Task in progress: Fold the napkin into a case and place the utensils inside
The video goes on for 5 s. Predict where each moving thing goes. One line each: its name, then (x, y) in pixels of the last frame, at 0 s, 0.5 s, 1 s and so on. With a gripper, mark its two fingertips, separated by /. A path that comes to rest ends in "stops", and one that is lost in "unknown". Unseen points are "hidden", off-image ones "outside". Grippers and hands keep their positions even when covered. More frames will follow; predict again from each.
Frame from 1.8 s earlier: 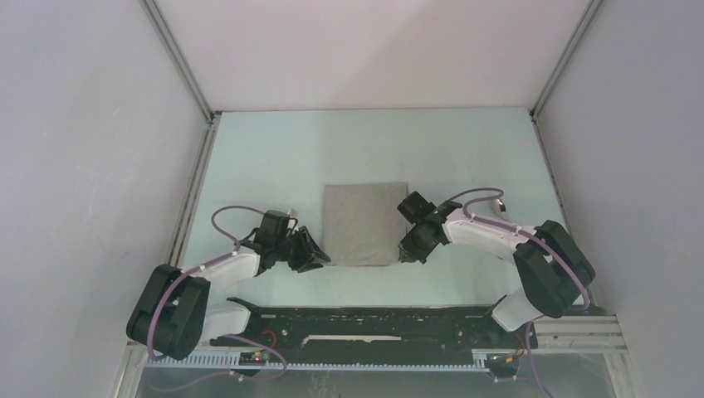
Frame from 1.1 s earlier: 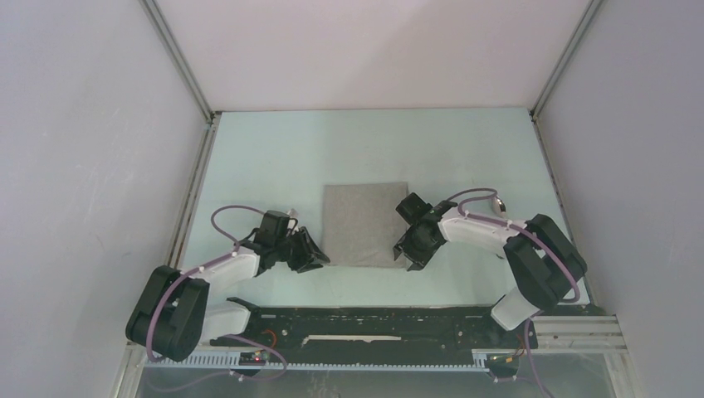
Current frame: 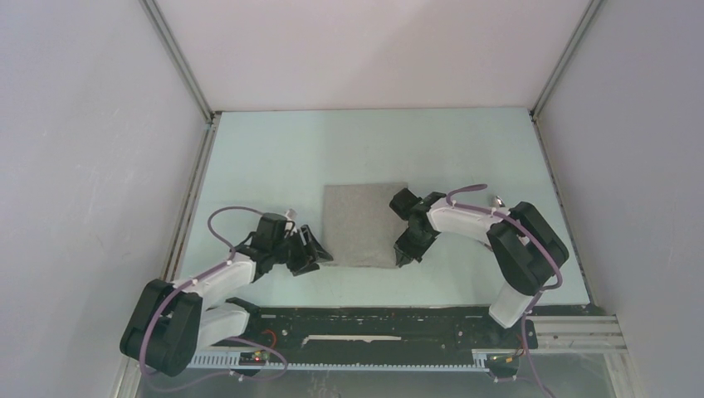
grey cloth napkin: (365, 224) (365, 224) (365, 226) (365, 228) (364, 228) (364, 228) (364, 228) (372, 217) (370, 192) (372, 199) (373, 211)
robot's left gripper: (318, 267)/(331, 258) (322, 265)/(332, 258) (327, 265)/(328, 264) (327, 268)/(327, 268) (327, 269)/(328, 268) (327, 269)/(328, 268) (328, 262)/(328, 262) (335, 196)/(335, 196) (328, 130)/(328, 130) (339, 173)/(339, 173) (345, 226)/(345, 226)
robot's right gripper: (402, 264)/(402, 264) (404, 260)/(404, 260) (394, 254)/(417, 269) (397, 256)/(417, 269) (398, 259)/(412, 267) (400, 260)/(400, 260) (402, 259)/(402, 259) (403, 183)/(403, 183) (391, 110)/(391, 110) (396, 155)/(396, 155) (407, 202)/(407, 202)

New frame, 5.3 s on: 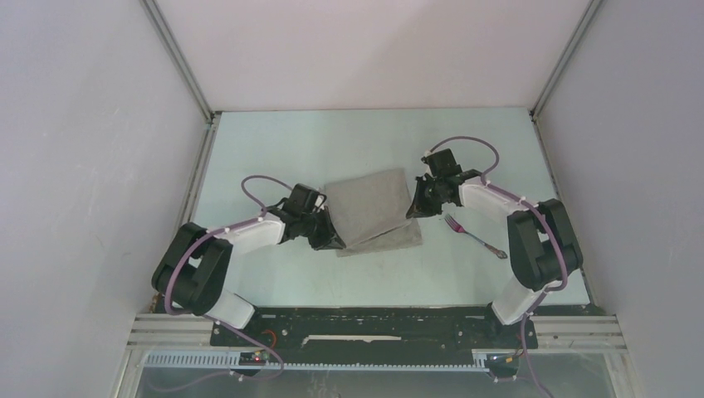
robot's left gripper: (344, 245)/(344, 245) (344, 249)/(344, 249) (343, 251)/(343, 251) (343, 254)/(343, 254) (331, 252)/(342, 248) (347, 249)/(353, 246) (350, 191)/(359, 184) (334, 194)/(343, 185) (340, 185)/(349, 176) (334, 193)/(346, 186) (348, 233)/(360, 227)
robot's right gripper: (410, 215)/(410, 215) (411, 224)/(411, 224) (412, 232)/(412, 232) (413, 234)/(413, 234) (405, 228)/(427, 230) (392, 228)/(408, 236) (366, 170)/(379, 179) (390, 167)/(402, 180) (374, 157)/(385, 169) (390, 165)/(403, 178) (386, 211)/(400, 224)

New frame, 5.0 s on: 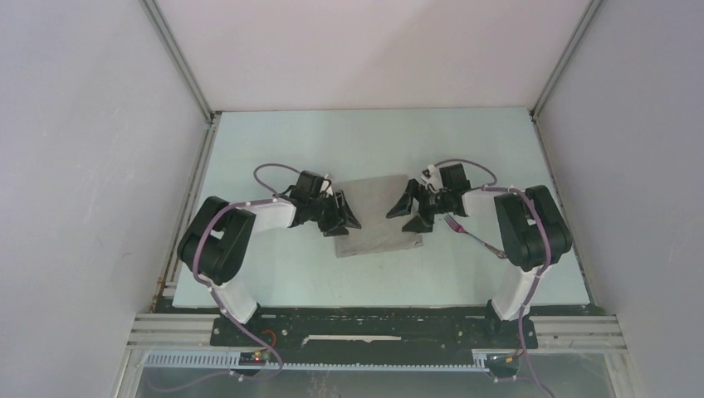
robot's left gripper: (348, 233)/(360, 226) (349, 234)/(362, 229) (346, 247)/(358, 241) (346, 242)/(359, 237) (346, 244)/(358, 239) (345, 251)/(353, 248) (345, 251)/(352, 248) (344, 250)/(354, 246) (346, 253)/(348, 252) stops
robot's right gripper: (388, 214)/(402, 227) (403, 219)/(420, 229) (403, 226)/(419, 236) (406, 228)/(423, 238) (408, 234)/(421, 243) (411, 234)/(423, 241) (410, 238)/(418, 243) (412, 239)/(412, 239) (396, 228)/(396, 228) (387, 230)/(387, 230) (347, 201)/(347, 201)

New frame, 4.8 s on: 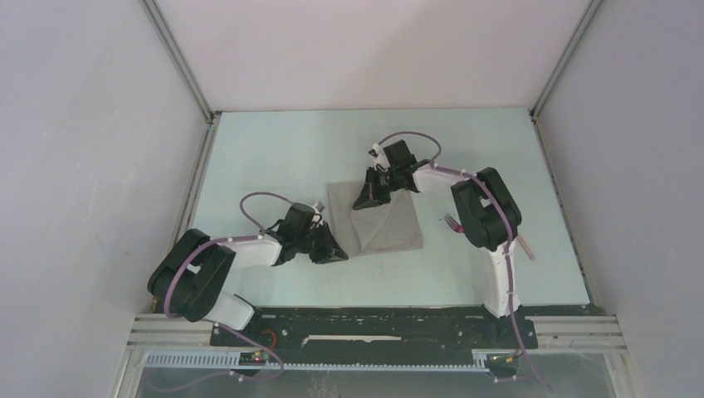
robot's left gripper: (346, 257)/(347, 257) (339, 255)/(345, 252) (337, 256)/(337, 256) (336, 259)/(336, 259) (336, 259)/(336, 259) (331, 260)/(333, 260) (343, 236)/(344, 235) (349, 240)/(349, 240) (347, 230)/(349, 229) (343, 245)/(343, 245) (339, 244)/(342, 243)
robot's right gripper: (355, 207)/(355, 207) (341, 197)/(341, 197) (337, 192)/(337, 192) (333, 190)/(333, 190) (333, 188)/(333, 188) (331, 185)/(336, 188) (353, 174)/(366, 182) (385, 168)/(392, 181) (373, 159)/(382, 170) (365, 176)/(372, 189) (390, 152)/(398, 165)

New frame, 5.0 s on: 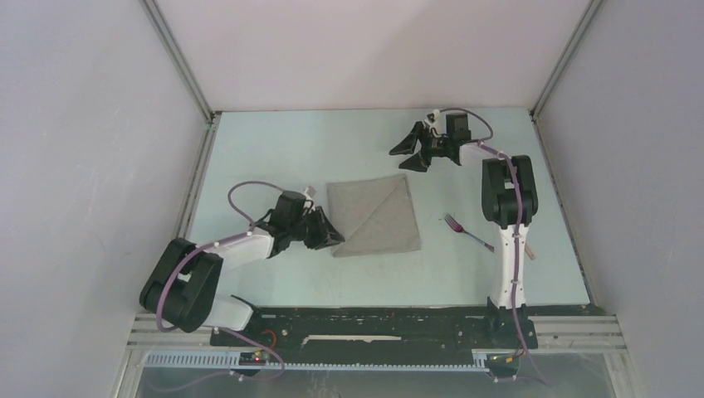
grey cloth napkin: (373, 217) (373, 216) (374, 215) (374, 215) (374, 215) (374, 215) (374, 215) (373, 219) (375, 225) (378, 230) (382, 234)
robot's left gripper: (340, 241)/(344, 239) (353, 197)/(355, 196) (336, 191)/(339, 189) (330, 182)/(336, 179) (335, 189)/(340, 186) (326, 181)/(333, 176) (307, 224)/(320, 215) (303, 228)/(316, 219) (304, 229)/(317, 220) (303, 225)/(317, 217) (294, 224)/(308, 215)
robot's right gripper: (390, 153)/(398, 166) (365, 181)/(374, 192) (365, 183)/(372, 195) (365, 178)/(376, 189) (373, 168)/(380, 181) (381, 168)/(398, 176) (354, 242)/(375, 242) (350, 244)/(368, 243) (365, 271)/(385, 266) (368, 273)/(389, 264) (353, 284)/(362, 278)

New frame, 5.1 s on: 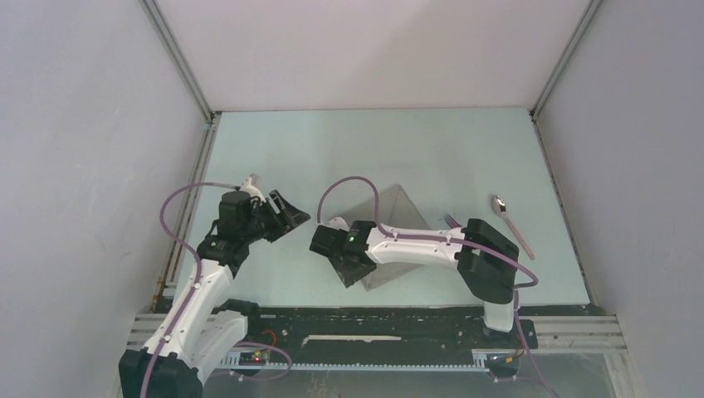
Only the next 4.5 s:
grey cloth napkin: (383, 235) (383, 235) (384, 236) (384, 236) (383, 234) (386, 231) (386, 230) (387, 230) (335, 237) (281, 246)
robot's left gripper: (294, 225)/(308, 215) (293, 224)/(307, 215) (293, 226)/(307, 216) (294, 227)/(308, 217) (305, 239)/(318, 224) (332, 238)/(341, 220) (340, 228)/(344, 216) (339, 225)/(342, 219) (303, 211)/(303, 211) (249, 191)/(249, 191)
robot's right gripper: (352, 281)/(364, 274) (357, 281)/(364, 276) (360, 284)/(369, 278) (363, 282)/(369, 278) (368, 276)/(368, 276) (368, 268)/(368, 268) (368, 265)/(368, 265) (367, 263)/(367, 263) (330, 269)/(330, 269) (261, 262)/(261, 262)

